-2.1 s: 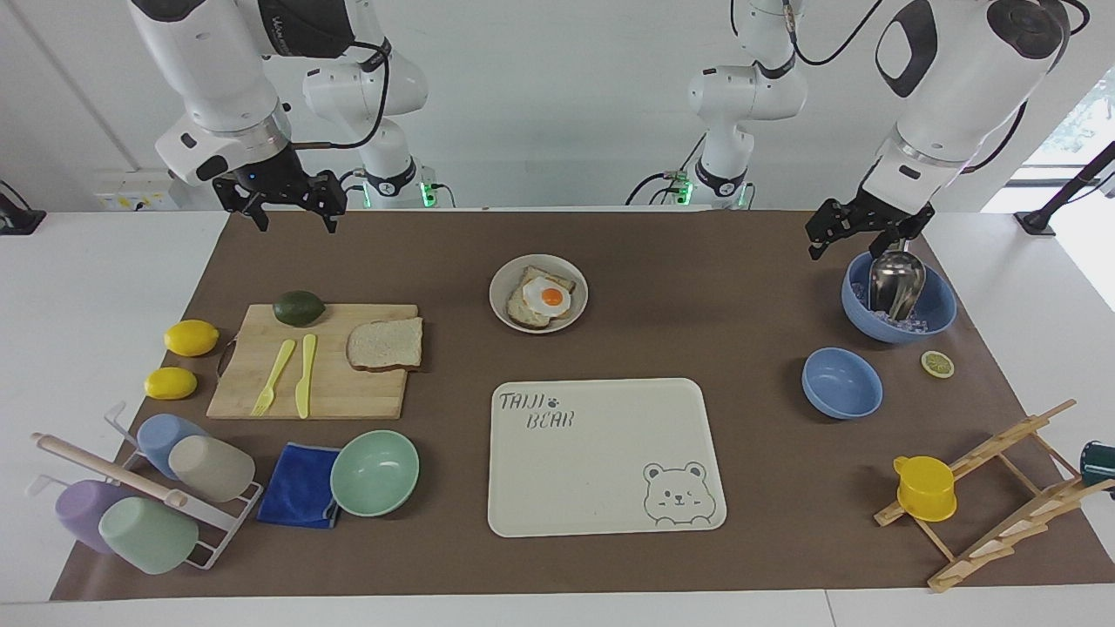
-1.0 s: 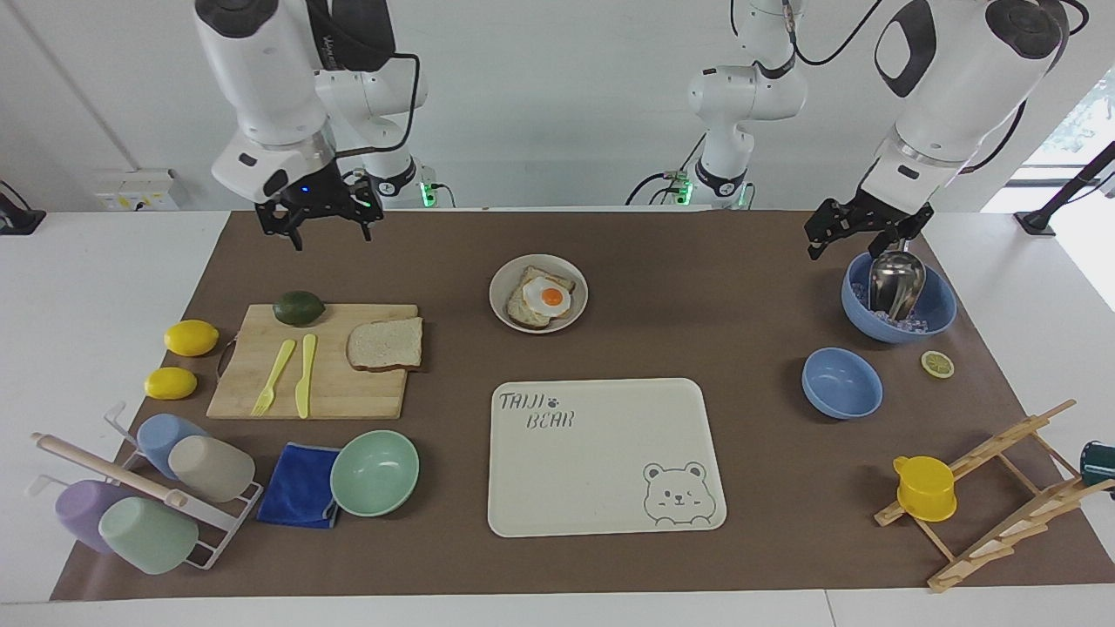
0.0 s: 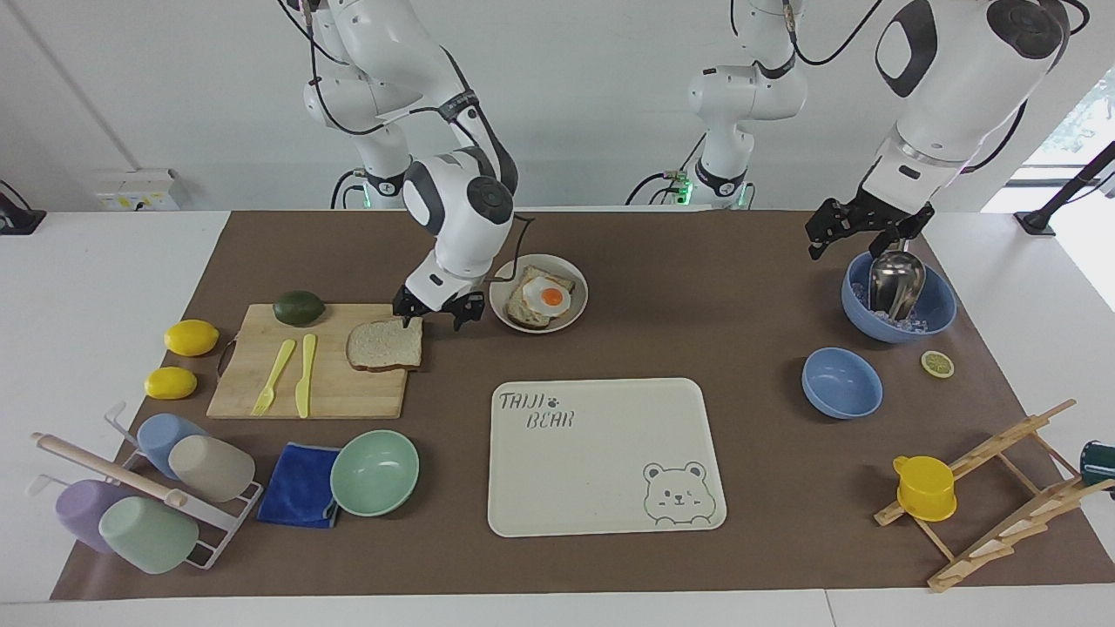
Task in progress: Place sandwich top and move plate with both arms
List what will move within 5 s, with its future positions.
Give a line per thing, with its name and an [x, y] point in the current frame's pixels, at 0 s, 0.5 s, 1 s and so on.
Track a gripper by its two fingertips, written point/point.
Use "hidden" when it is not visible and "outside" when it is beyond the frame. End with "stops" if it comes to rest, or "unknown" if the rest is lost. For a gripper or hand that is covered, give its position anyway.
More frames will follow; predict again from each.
plain bread slice: [385, 343] [385, 343] [385, 343] [384, 343] [391, 337] [461, 298] [517, 276] [532, 276] stops
robot's right gripper: [406, 324]/[453, 328] [390, 340]/[436, 345] [389, 342]/[432, 347] [394, 344]/[422, 347] [408, 337]/[414, 337] [478, 284]/[483, 284] [534, 261]/[539, 261] [548, 266]/[552, 267] [551, 269]/[575, 271] [530, 276]/[577, 274] [442, 260]/[497, 266]

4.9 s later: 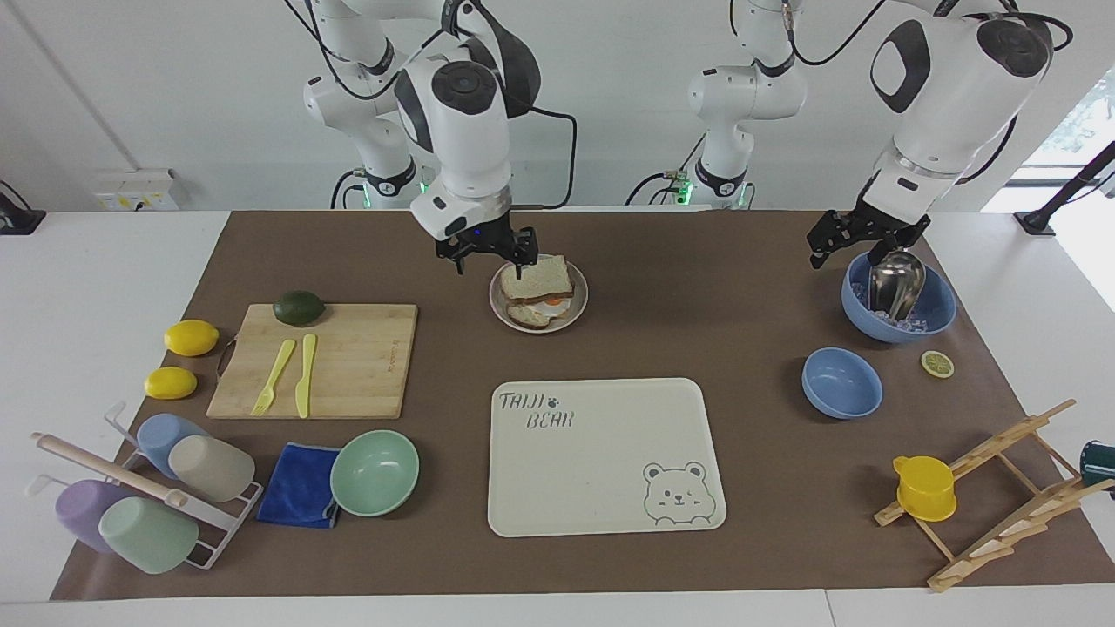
plain bread slice: [537, 279] [537, 279] [537, 279] [537, 279] [537, 279] [537, 279] [537, 279] [537, 279] [538, 280] [545, 287] [575, 316]
round beige plate: [538, 293] [538, 293] [538, 293] [538, 293] [538, 293] [538, 293] [538, 293] [538, 293] [541, 295] [548, 302] [583, 330]
bread slice with fried egg: [542, 298] [542, 298] [542, 298] [542, 298] [542, 298] [542, 298] [542, 298] [542, 298] [543, 301] [551, 308] [585, 338]
robot's left gripper: [820, 264]/[873, 260] [777, 273]/[828, 272] [691, 294]/[740, 295] [623, 300]/[667, 303] [590, 295]/[630, 297] [578, 293]/[612, 296] [578, 292]/[599, 294] [578, 293]/[592, 294] [583, 294]/[585, 294] [590, 298]/[592, 298] [634, 312]/[635, 311]
robot's right gripper: [464, 271]/[516, 275] [347, 222]/[406, 224] [302, 219]/[363, 217] [294, 234]/[354, 231] [287, 231]/[348, 228] stops

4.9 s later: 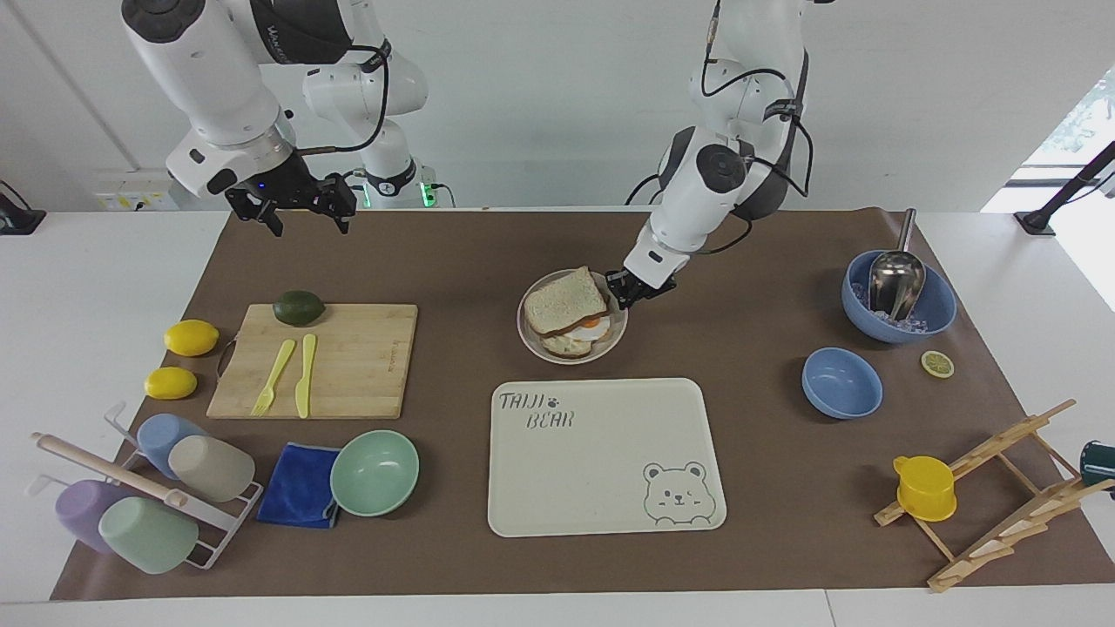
plain bread slice: [564, 303] [601, 356] [602, 407] [600, 434] stops
round beige plate: [571, 317] [610, 370] [611, 421] [609, 448] stops
bread slice with fried egg: [573, 324] [612, 378] [614, 429] [612, 455] stops
robot's left gripper: [621, 306]/[623, 306] [668, 360]/[670, 360] [666, 420]/[668, 420] [658, 428]/[659, 428] [654, 428]/[665, 426] [662, 431]/[704, 421] [774, 379]/[821, 367] [826, 280]/[880, 274] [814, 229]/[867, 226] [807, 241]/[861, 241] [812, 240]/[869, 240]

